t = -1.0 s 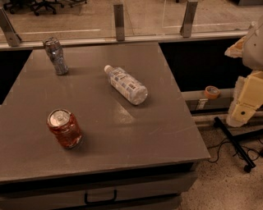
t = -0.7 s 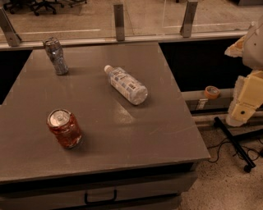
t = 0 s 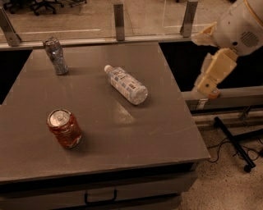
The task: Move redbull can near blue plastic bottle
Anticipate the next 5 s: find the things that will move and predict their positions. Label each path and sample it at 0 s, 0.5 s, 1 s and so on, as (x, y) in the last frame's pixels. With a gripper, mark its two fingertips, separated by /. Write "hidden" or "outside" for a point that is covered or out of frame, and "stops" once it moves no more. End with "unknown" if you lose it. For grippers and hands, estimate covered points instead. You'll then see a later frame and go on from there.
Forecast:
silver-blue Red Bull can: (56, 56) (56, 56) (56, 56) (56, 56) (56, 56) (56, 56) (56, 56) (56, 56) (56, 56) (57, 56) (62, 54)
robot gripper: (196, 95)/(193, 39) (162, 79)/(165, 33) (145, 69)/(151, 28) (141, 70)/(149, 29) (119, 68)/(132, 31) (92, 65)/(111, 34) (67, 67)/(94, 38) (52, 63)/(81, 35) (41, 59)/(68, 30) (40, 54)/(59, 33) (48, 49)/(62, 36)

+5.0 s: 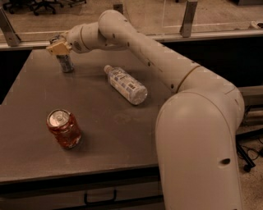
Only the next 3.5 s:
silver-blue Red Bull can: (62, 54) (74, 52) (85, 51) (92, 55) (95, 61) stops
robot gripper: (48, 49)/(62, 36) (61, 47)/(75, 34) (72, 46)/(86, 32) (79, 50)/(95, 36) (82, 55)/(98, 41) (88, 59)/(110, 41) (95, 63)/(123, 40) (99, 66)/(131, 39)

